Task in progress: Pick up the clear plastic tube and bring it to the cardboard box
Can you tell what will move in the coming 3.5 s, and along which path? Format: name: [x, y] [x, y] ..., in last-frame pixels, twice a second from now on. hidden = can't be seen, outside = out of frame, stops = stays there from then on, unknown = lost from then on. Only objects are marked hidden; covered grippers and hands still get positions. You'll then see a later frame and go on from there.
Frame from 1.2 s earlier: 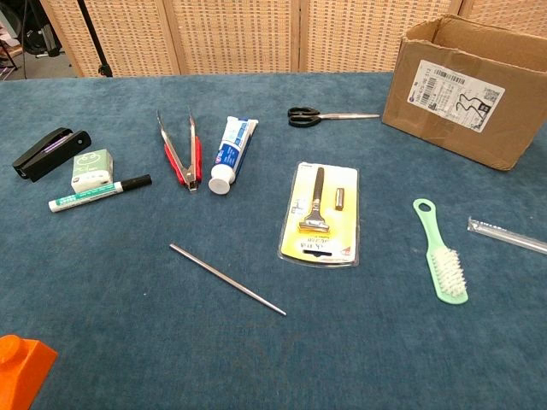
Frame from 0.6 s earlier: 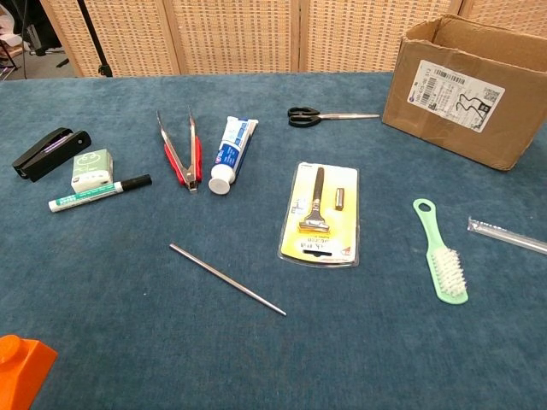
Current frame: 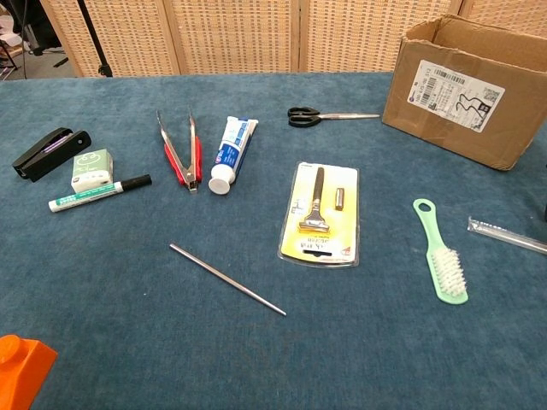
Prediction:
clear plastic tube: [512, 237] [512, 237] [512, 237] [519, 243] [530, 221] [540, 89] [520, 2] [520, 12]

